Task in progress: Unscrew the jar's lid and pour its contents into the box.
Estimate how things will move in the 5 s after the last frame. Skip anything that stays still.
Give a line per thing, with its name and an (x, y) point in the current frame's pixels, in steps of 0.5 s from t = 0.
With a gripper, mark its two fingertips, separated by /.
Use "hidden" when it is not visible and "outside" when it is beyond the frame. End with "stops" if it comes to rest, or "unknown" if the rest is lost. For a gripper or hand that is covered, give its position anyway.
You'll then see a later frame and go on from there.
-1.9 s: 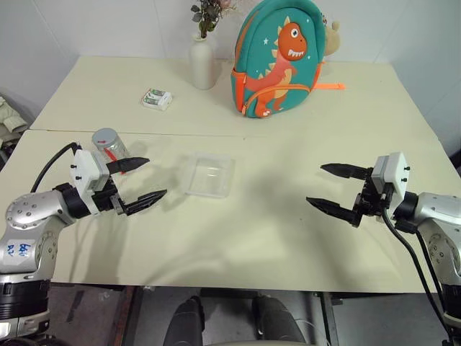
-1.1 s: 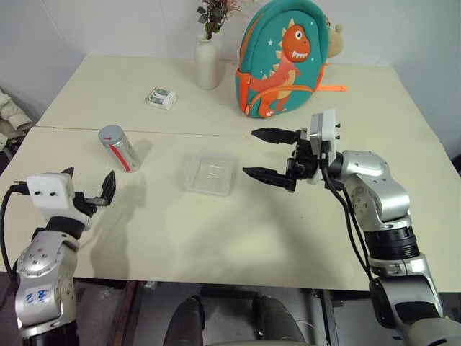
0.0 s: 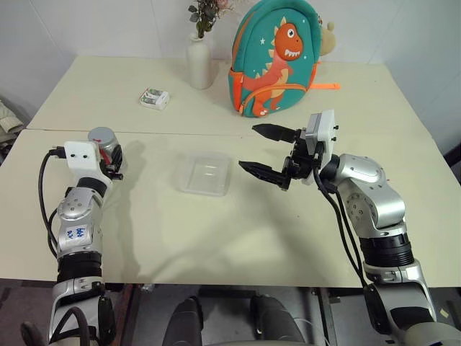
silver jar with red stripe: (108, 151) (154, 149) (214, 180) (216, 180) (218, 180) (223, 181) (227, 189) (219, 185) (218, 177) (225, 177) (224, 174)
gray lid with red arrow: (101, 137) (148, 131) (212, 160) (214, 161) (216, 161) (222, 160) (227, 169) (219, 165) (216, 156) (223, 156) (222, 153)
left gripper: (90, 144)/(120, 144) (146, 138)/(170, 148) (212, 167)/(223, 184) (214, 167)/(226, 183) (216, 167)/(229, 183) (222, 165)/(235, 185) (227, 172)/(239, 196) (219, 169)/(231, 192) (217, 162)/(230, 182) (223, 161)/(237, 181) (222, 159)/(235, 179)
right gripper: (252, 128)/(238, 162) (245, 128)/(233, 165) (213, 138)/(200, 174) (212, 141)/(201, 170) (211, 143)/(201, 167) (211, 143)/(210, 170) (212, 153)/(220, 182) (223, 145)/(230, 181) (215, 133)/(213, 175) (204, 132)/(198, 169) (206, 130)/(202, 167)

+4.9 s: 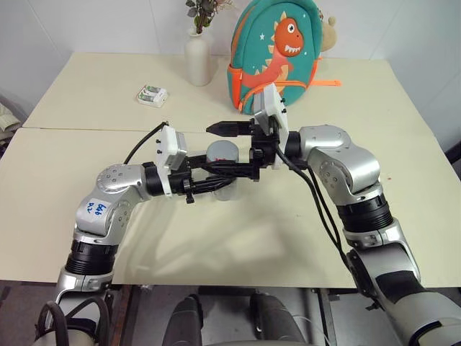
gray lid with red arrow: (223, 153) (221, 153) (219, 153) (218, 154) (217, 152) (215, 151) (217, 153) (218, 156) stops
right gripper: (205, 130)/(201, 167) (210, 131)/(206, 167) (215, 132)/(210, 168) (214, 132)/(209, 167) (215, 131)/(210, 166) (232, 128)/(228, 161) (221, 132)/(219, 167) (210, 136)/(210, 173) (209, 142)/(209, 167) (208, 142)/(209, 168) (207, 142)/(208, 177)

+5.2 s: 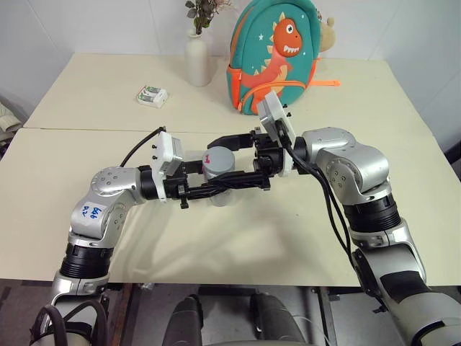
silver jar with red stripe: (220, 180) (220, 180) (220, 181) (205, 173) (202, 170) (197, 170) (180, 171) (163, 162) (152, 127) (169, 111) (176, 113)
gray lid with red arrow: (218, 159) (219, 160) (220, 137) (278, 152) (288, 178) stops
left gripper: (220, 167)/(231, 185) (220, 167)/(233, 186) (220, 169)/(233, 187) (205, 160)/(219, 180) (200, 157)/(216, 175) (195, 159)/(211, 177) (178, 158)/(193, 175) (159, 149)/(175, 165) (152, 120)/(165, 130) (173, 121)/(185, 111) (180, 123)/(192, 114)
right gripper: (207, 146)/(208, 181) (206, 149)/(207, 174) (206, 127)/(207, 149) (270, 144)/(264, 159) (282, 171)/(275, 180) (285, 156)/(272, 178) (270, 132)/(266, 167) (253, 126)/(250, 164) (248, 131)/(244, 167) (246, 130)/(238, 160) (242, 130)/(233, 158)

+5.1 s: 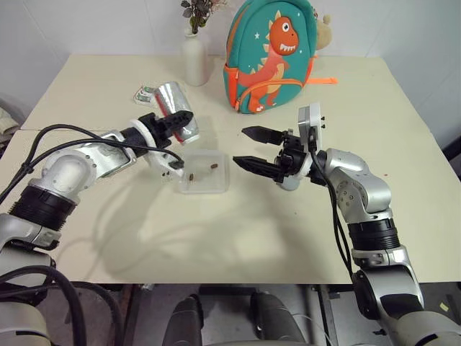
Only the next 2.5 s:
silver jar with red stripe: (176, 113) (101, 119) (89, 147) (84, 161) (78, 171) (76, 174)
left gripper: (181, 123)/(193, 114) (88, 116)/(115, 115) (69, 145)/(102, 145) (61, 165)/(98, 165) (63, 183)/(104, 190) (120, 163)/(147, 194)
right gripper: (241, 130)/(233, 158) (243, 130)/(235, 159) (242, 130)/(234, 160) (242, 130)/(234, 160) (246, 134)/(238, 165) (279, 147)/(272, 183)

